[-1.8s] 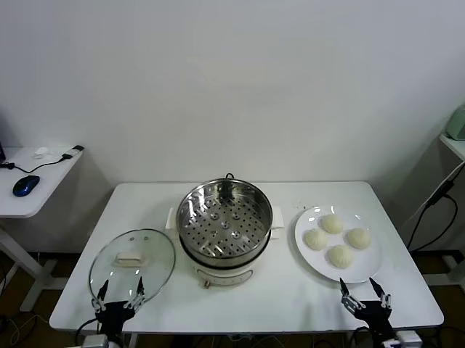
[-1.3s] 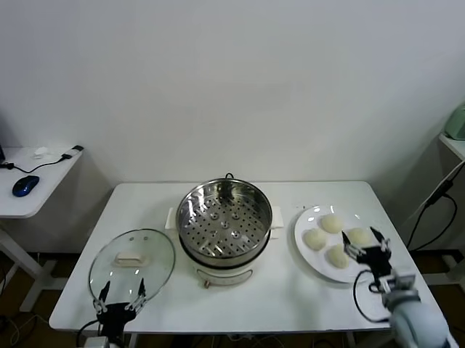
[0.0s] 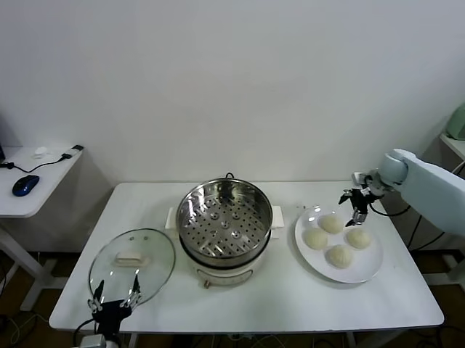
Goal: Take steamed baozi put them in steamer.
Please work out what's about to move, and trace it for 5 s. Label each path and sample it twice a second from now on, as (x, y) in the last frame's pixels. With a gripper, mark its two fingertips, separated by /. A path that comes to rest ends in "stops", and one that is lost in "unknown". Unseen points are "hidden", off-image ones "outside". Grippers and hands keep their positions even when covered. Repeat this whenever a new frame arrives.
white steamed baozi: (332, 223) (331, 223) (329, 222) (330, 213) (293, 206) (247, 201) (233, 201) (228, 203) (224, 204) stops
robot's right gripper: (338, 207)/(343, 229) (332, 213)/(336, 234) (332, 213)/(335, 232) (329, 201)/(334, 218) (270, 167)/(284, 184) (229, 196)/(251, 205) (217, 200)/(237, 206) (213, 195)/(238, 203) (267, 166)/(288, 185) (319, 208)/(330, 232) (319, 223)/(325, 246)

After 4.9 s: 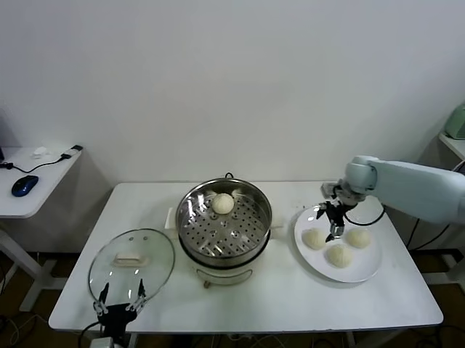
white steamed baozi: (315, 239) (314, 228) (313, 218) (275, 200) (226, 195) (200, 219) (198, 223) stops
robot's left gripper: (107, 285)/(140, 280) (105, 285)/(138, 280) (108, 284)/(141, 280) (113, 279)/(146, 276) (117, 280)/(150, 278) (118, 282)/(151, 279) (118, 281)/(151, 278) (121, 281)/(154, 279) (116, 282)/(150, 280) stops
robot's right gripper: (319, 221)/(326, 244) (316, 228)/(320, 249) (315, 218)/(319, 235) (271, 174)/(275, 192) (218, 197)/(220, 216) (202, 213)/(203, 232) (204, 201)/(208, 226) (296, 181)/(305, 206) (340, 224)/(349, 250) (342, 243)/(349, 268) (338, 245)/(343, 268)

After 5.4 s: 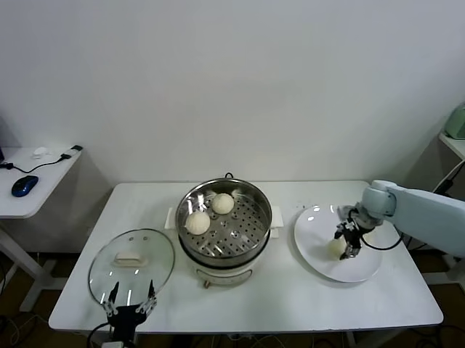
white steamed baozi: (339, 247) (296, 188) (233, 217) (225, 243) stops
white steamed baozi: (358, 238) (358, 238) (358, 238) (358, 238) (358, 238) (358, 238) (358, 238) (358, 238) (357, 237) (347, 220) (331, 191)
robot's left gripper: (117, 284)/(150, 281) (118, 281)/(151, 279) (116, 284)/(149, 281) (114, 287)/(148, 284) (114, 286)/(148, 283) (115, 285)/(148, 282) (114, 285)/(148, 282) (113, 291)/(147, 288) (114, 293)/(148, 289) (113, 291)/(147, 288) (116, 288)/(150, 285)
robot's right gripper: (335, 237)/(341, 256) (277, 175)/(291, 194) (222, 218)/(247, 226) (213, 245)/(238, 248) (210, 241)/(239, 245) (253, 192)/(281, 204) (342, 193)/(360, 216) (359, 219)/(370, 242) (357, 227)/(365, 249) (355, 226)/(361, 245) (326, 182)/(332, 201)

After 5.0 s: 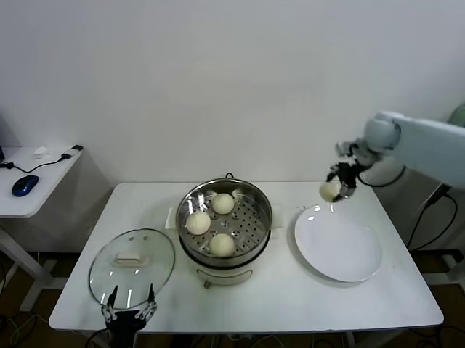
white steamed baozi: (331, 191) (266, 193) (245, 208) (245, 219) stops
robot's left gripper: (116, 288)/(150, 285) (119, 285)/(153, 283) (117, 284)/(151, 282) (117, 284)/(151, 282) (116, 283)/(150, 280) (112, 272)/(146, 269) (108, 254)/(142, 253) (100, 247)/(134, 251) (106, 251)/(126, 263) (115, 254)/(126, 268) (121, 244)/(129, 258)
robot's right gripper: (326, 182)/(332, 201) (261, 179)/(266, 201) (246, 204)/(249, 225) (246, 210)/(250, 232) (239, 194)/(243, 219) (255, 120)/(243, 143) (326, 143)/(304, 156) (358, 215)/(333, 220) (354, 246)/(329, 248) (354, 256)/(328, 258) (356, 261)/(330, 262)

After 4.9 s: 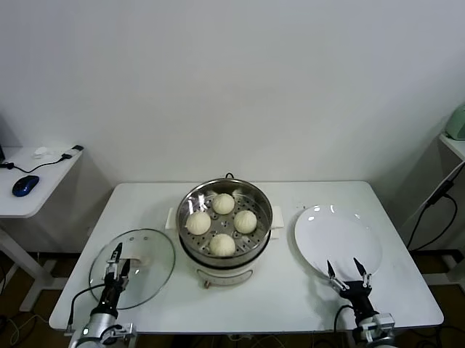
glass lid with white handle: (132, 268) (132, 268) (127, 252) (122, 235) (125, 222) (161, 220) (197, 218) (226, 217) stops
robot's left gripper: (120, 246)/(129, 260) (125, 246)/(130, 255) (125, 250)/(126, 251) (100, 231)/(101, 233) (114, 199)/(115, 200) (173, 193)/(174, 195) (214, 190)/(215, 192) (223, 195)/(224, 197) (219, 197)/(220, 199) (222, 195)/(223, 202) (211, 191)/(218, 210)
robot's right gripper: (356, 261)/(330, 262) (356, 259)/(329, 261) (355, 258)/(328, 260) (358, 252)/(330, 255) (354, 249)/(326, 253) (351, 256)/(324, 260) (353, 263)/(325, 266) (356, 263)/(328, 266) (354, 264)/(326, 268) (352, 262)/(325, 266) (351, 262)/(323, 267)

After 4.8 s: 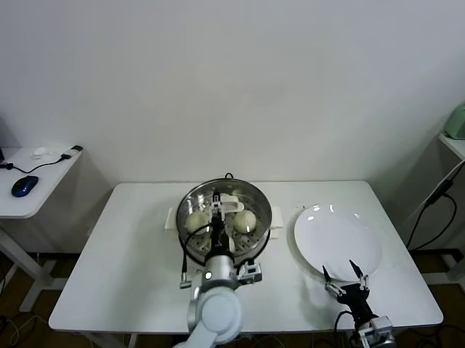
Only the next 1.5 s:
robot's left gripper: (217, 192)/(221, 207) (193, 183)/(212, 202) (123, 208)/(157, 216) (111, 243)/(142, 244)
robot's right gripper: (352, 262)/(325, 267) (352, 259)/(324, 263) (357, 256)/(328, 257) (362, 258)/(333, 258)

